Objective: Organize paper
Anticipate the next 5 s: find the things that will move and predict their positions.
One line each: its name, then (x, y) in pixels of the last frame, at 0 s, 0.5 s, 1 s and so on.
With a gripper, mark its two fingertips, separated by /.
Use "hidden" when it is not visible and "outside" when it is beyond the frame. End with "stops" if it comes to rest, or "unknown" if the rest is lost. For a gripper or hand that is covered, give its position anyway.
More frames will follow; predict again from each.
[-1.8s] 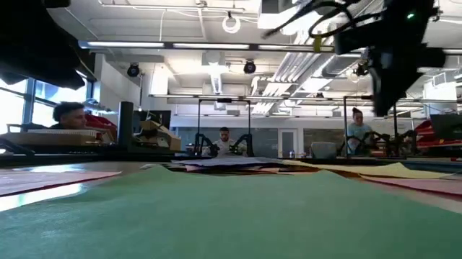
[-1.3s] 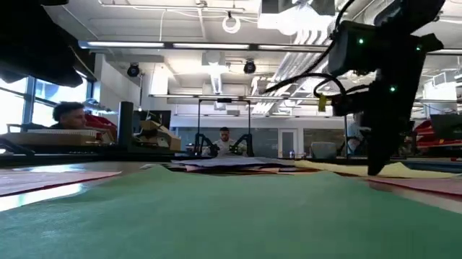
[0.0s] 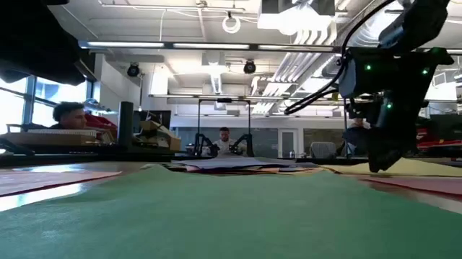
left gripper: (84, 82)/(79, 83) (85, 82)/(79, 83) (99, 88)/(93, 89) (163, 123)/(163, 122) (227, 158)/(232, 154) (217, 168)/(221, 163) (219, 173)/(225, 166) (217, 173)/(221, 166) (216, 170)/(219, 165) (214, 167)/(218, 163) (211, 162)/(214, 160)
right gripper: (374, 172)/(383, 170) (380, 172)/(386, 170) (382, 170)/(385, 168) (370, 160)/(370, 157) (357, 150)/(354, 147) (355, 147)/(352, 144) (355, 147)/(352, 144) (355, 147)/(352, 144) (353, 146)/(350, 143) stops

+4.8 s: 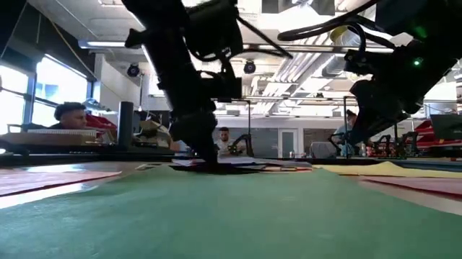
dark blue paper sheet: (230, 161) (230, 160) (231, 158) (231, 158) (231, 159) (231, 160) (227, 152) (210, 156) (200, 162) stops
left gripper: (214, 165)/(217, 163) (208, 158)/(211, 155) (203, 150)/(205, 148) (199, 154)/(202, 152) (196, 162)/(199, 159) (193, 169)/(196, 167) (193, 136)/(196, 134) (140, 124)/(145, 122) (115, 152)/(120, 147) (134, 169)/(143, 162) (152, 169)/(162, 163)

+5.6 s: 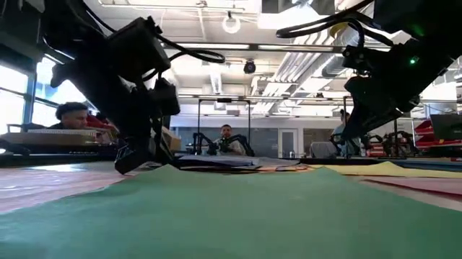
dark blue paper sheet: (205, 160) (196, 145) (108, 160) (97, 163) (94, 163) (103, 161) (112, 160) (106, 162) (101, 164) (95, 165) (94, 165)
left gripper: (170, 166)/(179, 166) (150, 132)/(167, 127) (61, 155)/(72, 153) (53, 165)/(59, 163) (36, 166)/(49, 157) (71, 166)/(79, 160) (105, 165)/(110, 163) (105, 161)/(110, 159) (104, 156)/(110, 155) (104, 152)/(110, 150) outside
right gripper: (344, 141)/(341, 138) (344, 141)/(341, 138) (343, 141)/(340, 138) (342, 140)/(339, 137) (341, 140)/(339, 137) (339, 138)/(336, 135) (336, 136)/(334, 133) (337, 136)/(334, 133) (337, 136)/(334, 133) (337, 136)/(334, 133) (315, 153)/(311, 149)

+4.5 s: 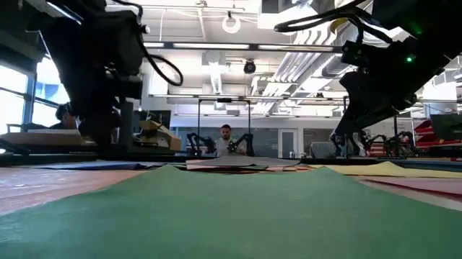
left gripper: (104, 152)/(110, 150) outside outside outside outside (3, 137)/(6, 132) (28, 130)/(31, 125) (52, 126)/(57, 122) (57, 128)/(62, 123) stops
right gripper: (337, 136)/(334, 133) (315, 153)/(311, 149) (293, 170)/(288, 164) (271, 187)/(265, 180) (275, 186)/(267, 177) (277, 186)/(268, 176) (267, 156)/(258, 147) (243, 127)/(238, 121) (206, 149)/(198, 146) (197, 169)/(194, 158) (195, 170)/(196, 158)

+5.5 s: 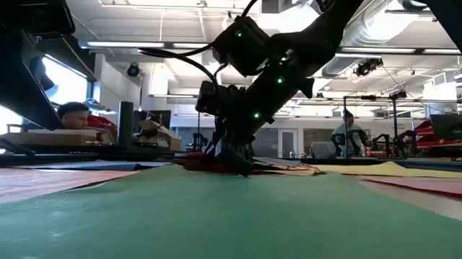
green paper sheet: (225, 214) (225, 214) (225, 214) (225, 214) (225, 214) (225, 214) (217, 214) (202, 213) (198, 214) (203, 214) (226, 214)
red paper sheet: (235, 163) (237, 165) (237, 162) (245, 144) (246, 163) (245, 168) stops
black paper sheet: (244, 161) (244, 161) (244, 160) (231, 146) (235, 159) (237, 163) stops
left gripper: (58, 128)/(62, 124) (58, 128)/(62, 124) (58, 128)/(62, 124) (58, 128)/(63, 124) (59, 128)/(63, 124) (59, 128)/(64, 124) (59, 128)/(64, 124) (59, 128)/(64, 124) (66, 125)/(71, 120) (95, 111)/(101, 105) (92, 111)/(98, 105)
right gripper: (201, 165)/(203, 155) (199, 165)/(201, 158) (201, 162)/(203, 153) (221, 123)/(220, 119) (228, 111)/(224, 108) (230, 131)/(221, 121) (233, 165)/(223, 149) (226, 151)/(221, 143) (228, 154)/(223, 151) (239, 181)/(232, 176) (269, 183)/(259, 177)

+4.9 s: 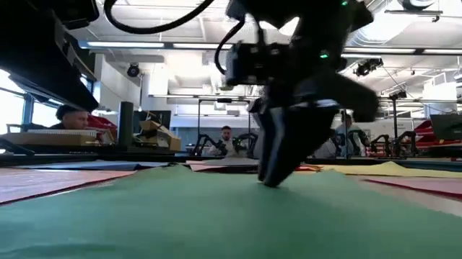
green paper sheet: (225, 214) (232, 214) (235, 214) stops
red paper sheet: (244, 168) (244, 168) (244, 168) (244, 168) (244, 168) (244, 167) (244, 167) (244, 159) (243, 147) (244, 141) (244, 135)
black paper sheet: (238, 162) (238, 162) (238, 162) (238, 162) (238, 162) (238, 162) (238, 162) (233, 157) (228, 148) (226, 142) (226, 137)
left gripper: (92, 111)/(98, 105) (89, 110)/(95, 105) (87, 111)/(93, 105) (87, 112)/(93, 106) (86, 112)/(92, 106) (85, 112)/(91, 106) (84, 112)/(90, 106) (84, 112)/(90, 106) (140, 101)/(145, 94) (182, 115)/(183, 103) (199, 114)/(201, 107)
right gripper: (271, 187)/(261, 181) (263, 167)/(254, 163) (244, 149)/(236, 138) (226, 158)/(219, 144) (218, 168)/(212, 156) (218, 170)/(213, 161) (219, 172)/(214, 166) (220, 153)/(217, 150) (219, 128)/(215, 124) (220, 114)/(216, 110) (225, 102)/(221, 98)

